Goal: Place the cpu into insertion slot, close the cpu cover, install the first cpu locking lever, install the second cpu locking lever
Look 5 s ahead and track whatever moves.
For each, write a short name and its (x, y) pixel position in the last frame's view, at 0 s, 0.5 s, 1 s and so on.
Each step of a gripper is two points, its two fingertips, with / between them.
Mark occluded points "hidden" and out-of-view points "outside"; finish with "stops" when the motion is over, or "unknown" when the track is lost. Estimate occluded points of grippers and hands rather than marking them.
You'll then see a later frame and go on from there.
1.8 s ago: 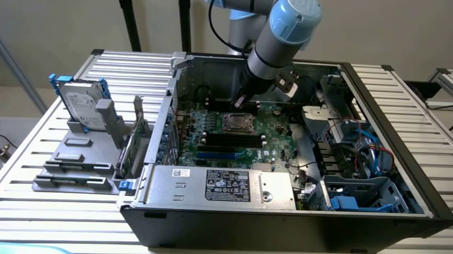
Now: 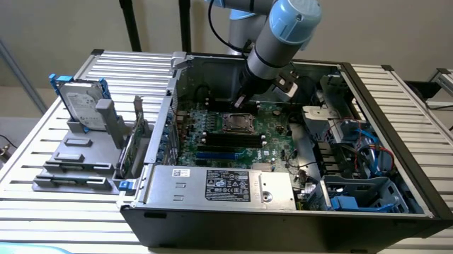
gripper: (236, 110)/(236, 110) (237, 111)/(237, 110) (235, 112)/(236, 112) (235, 113)/(235, 113) (236, 114)/(236, 113) (236, 115)/(236, 115) (234, 117)/(234, 117) (230, 119)/(230, 119) (227, 120)/(227, 120) (225, 121)/(225, 121) (224, 123)/(225, 122)

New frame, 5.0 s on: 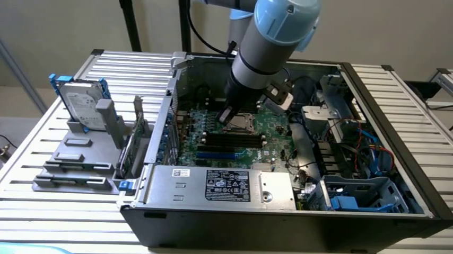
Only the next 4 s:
gripper: (224, 123)/(225, 122) (221, 124)/(221, 123) (221, 125)/(221, 125) (221, 127)/(221, 126) (219, 128)/(219, 127) stops

